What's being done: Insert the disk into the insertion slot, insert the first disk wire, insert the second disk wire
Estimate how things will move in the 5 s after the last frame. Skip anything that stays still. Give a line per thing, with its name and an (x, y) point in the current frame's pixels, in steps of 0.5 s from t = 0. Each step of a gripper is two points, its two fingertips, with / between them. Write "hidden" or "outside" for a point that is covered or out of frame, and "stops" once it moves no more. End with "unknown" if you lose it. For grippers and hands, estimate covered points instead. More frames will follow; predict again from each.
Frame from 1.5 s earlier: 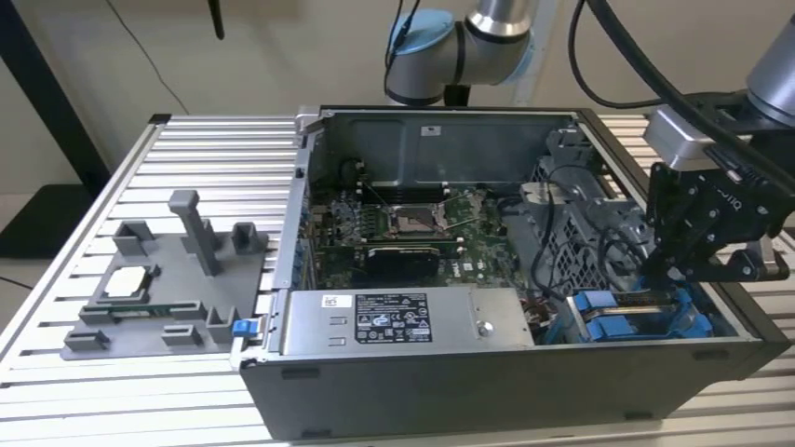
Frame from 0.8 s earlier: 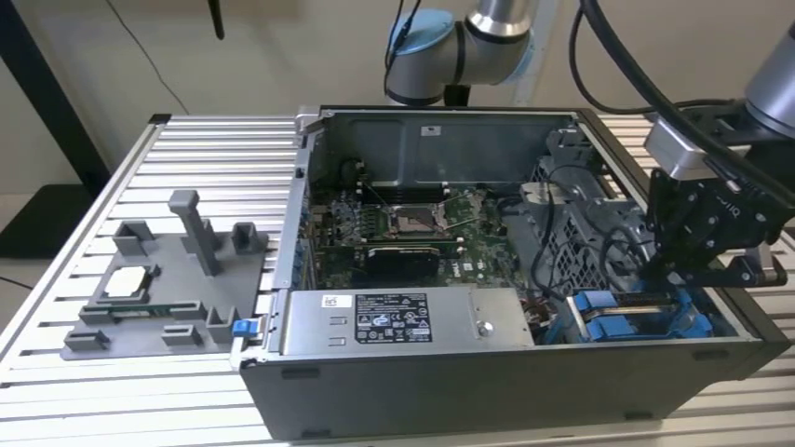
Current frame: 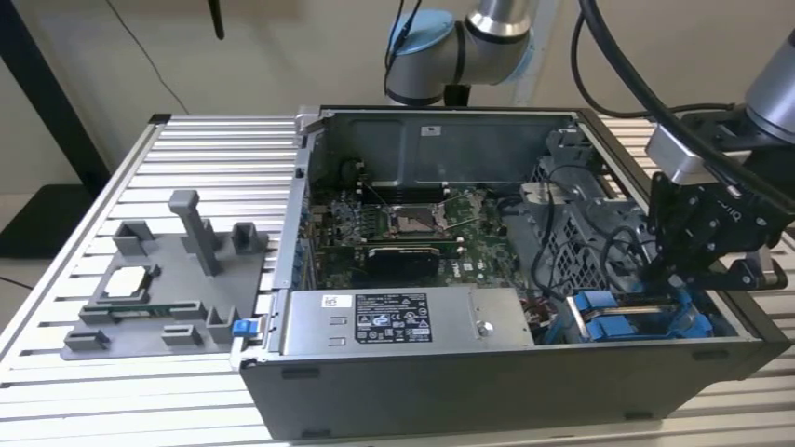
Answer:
gripper: (655, 287)/(655, 287) (655, 288)/(655, 288) (654, 289)/(654, 289) (653, 291)/(653, 291) (644, 279)/(663, 308) (634, 253)/(685, 327) (637, 248)/(689, 323) (646, 235)/(701, 310) (651, 227)/(708, 302) (656, 219)/(710, 295) (666, 214)/(720, 290)

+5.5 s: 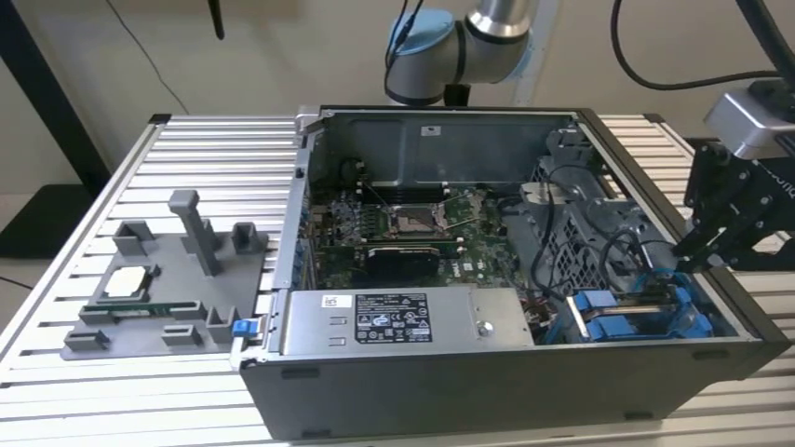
gripper: (673, 218)/(727, 295) (673, 221)/(724, 300) (673, 217)/(717, 296) (673, 213)/(710, 291) (679, 254)/(679, 254) (678, 248)/(678, 248) (683, 250)/(683, 250) (688, 241)/(703, 272) (692, 219)/(731, 304) (690, 224)/(728, 309) (690, 242)/(712, 295)

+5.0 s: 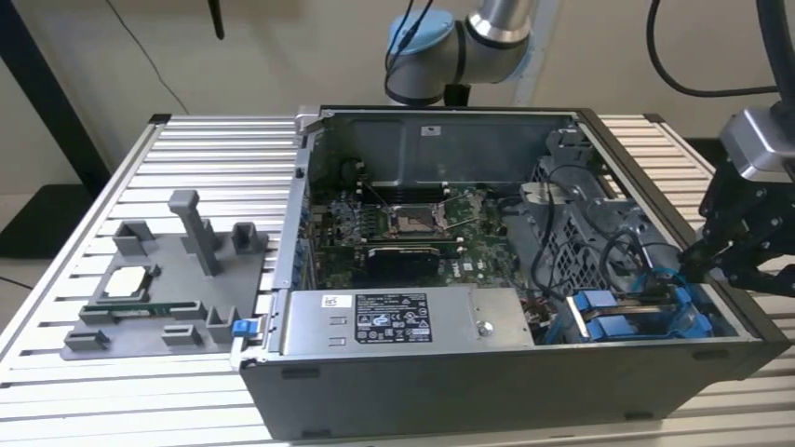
black disk cable: (634, 255) (634, 254) (634, 254) (633, 251) (631, 246) (623, 242) (614, 242) (608, 245) stops
gripper: (690, 242)/(712, 295) (691, 269)/(691, 269) (688, 268)/(688, 268) (687, 264)/(687, 264) (685, 254)/(685, 254) (668, 253)/(668, 253) (648, 253)/(648, 253) (629, 260)/(629, 260) (632, 275)/(632, 275) stops

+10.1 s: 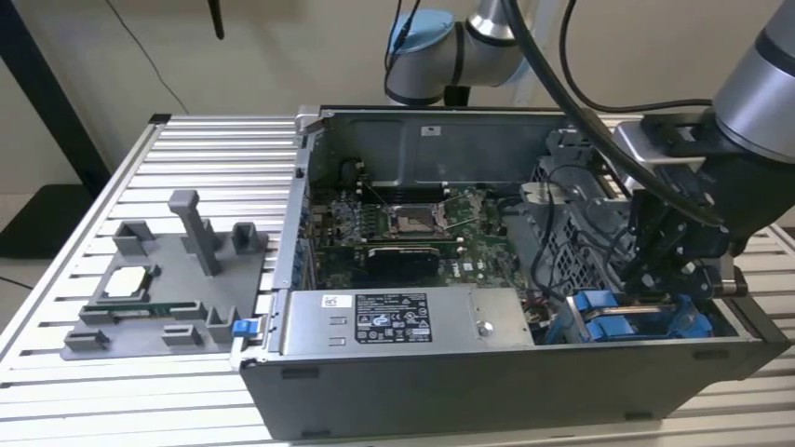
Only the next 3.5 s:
gripper: (633, 286)/(633, 286) (636, 286)/(636, 286) (636, 288)/(636, 288) (634, 290)/(634, 290) (624, 245)/(662, 324) (629, 236)/(669, 316) (634, 229)/(676, 308) (637, 224)/(680, 303)

